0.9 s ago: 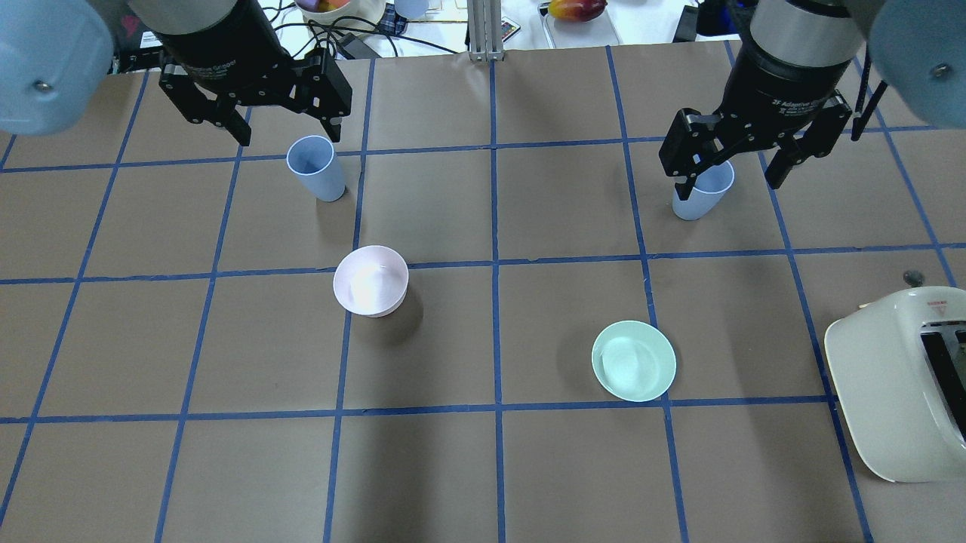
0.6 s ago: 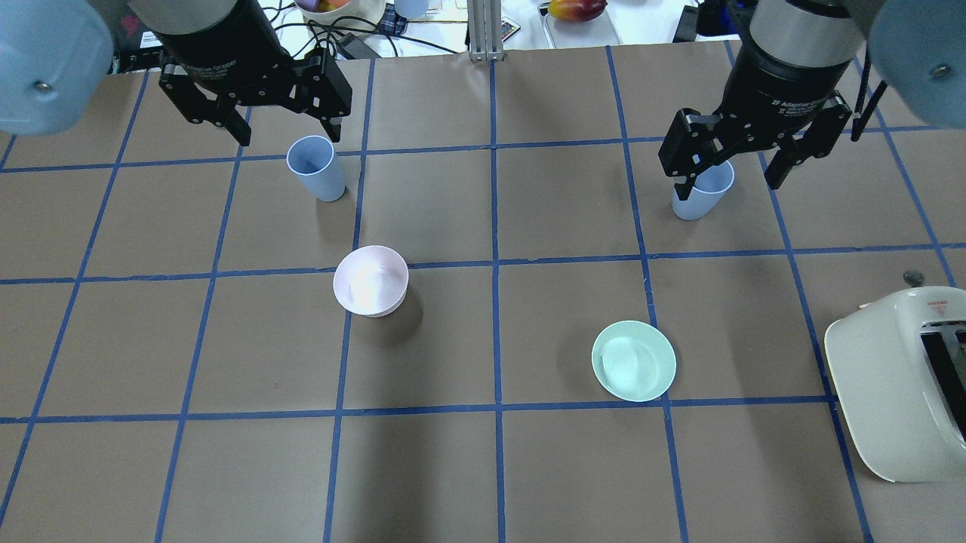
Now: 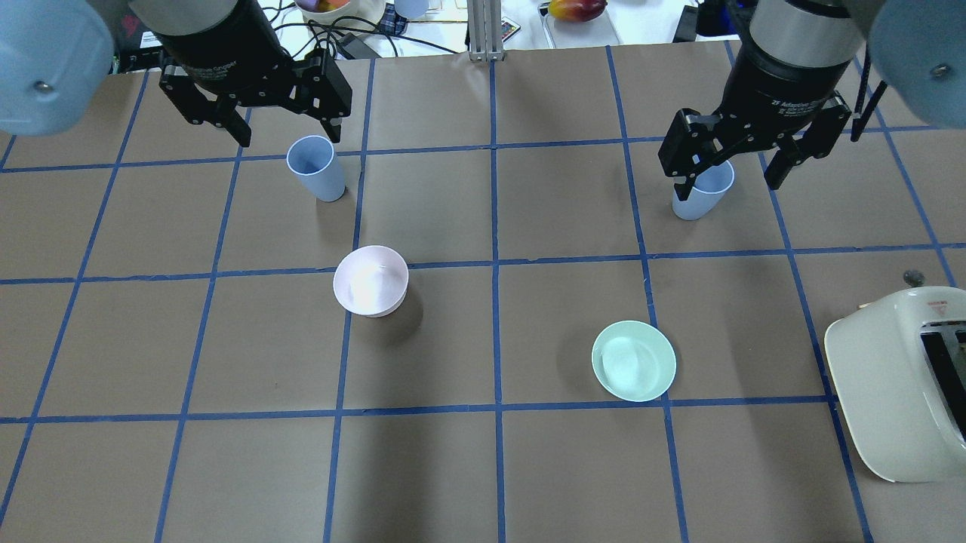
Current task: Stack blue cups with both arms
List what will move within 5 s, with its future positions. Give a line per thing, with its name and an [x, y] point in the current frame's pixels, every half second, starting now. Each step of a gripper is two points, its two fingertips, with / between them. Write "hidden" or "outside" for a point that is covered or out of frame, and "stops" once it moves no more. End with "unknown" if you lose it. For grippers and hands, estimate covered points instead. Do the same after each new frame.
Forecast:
blue cup: [317, 167] [317, 167] [317, 167] [317, 167] [315, 164] [338, 161] [418, 188] [484, 230] [485, 265] [486, 300] [486, 305]
blue cup: [702, 186] [702, 186] [702, 186] [702, 186] [702, 186] [702, 186] [702, 186] [705, 183] [711, 175] [718, 168] [709, 170]
robot's left gripper: [249, 139]/[330, 134] [252, 140]/[321, 134] [295, 128]/[349, 133] [303, 147]/[350, 158] [325, 154]/[334, 156] [367, 142]/[370, 142] [467, 169]/[470, 169] [508, 253]/[510, 253] [501, 286]/[510, 286] [470, 258]/[521, 250] [369, 178]/[435, 167]
robot's right gripper: [682, 193]/[765, 184] [686, 196]/[768, 187] [705, 180]/[782, 170] [729, 127]/[793, 115] [714, 128]/[770, 119] [704, 158]/[756, 150] [704, 181]/[757, 173] [703, 188]/[750, 182] [721, 187]/[728, 186] [739, 168]/[742, 168] [734, 171]/[738, 171]

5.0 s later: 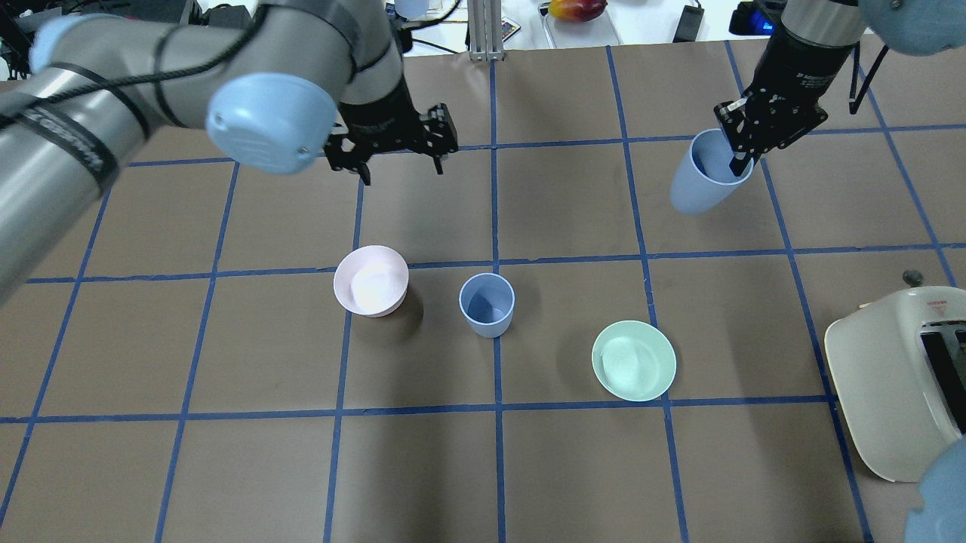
blue cup: [709, 170] [605, 210] [531, 249] [491, 273] [490, 278] [486, 284] [488, 294] stops
robot's left gripper: [369, 178]/[435, 167] [265, 145]/[343, 132] [244, 151]/[325, 141] [233, 148]/[315, 140] [224, 148]/[307, 142] stops
robot's right gripper: [734, 171]/[738, 171] [638, 206]/[642, 206] [535, 255]/[539, 255] [521, 277]/[524, 277] [517, 281]/[521, 281] [514, 285]/[518, 285] [498, 277]/[539, 280] [532, 221]/[600, 225] [638, 193]/[717, 194] [657, 193]/[740, 193] [660, 192]/[743, 189]

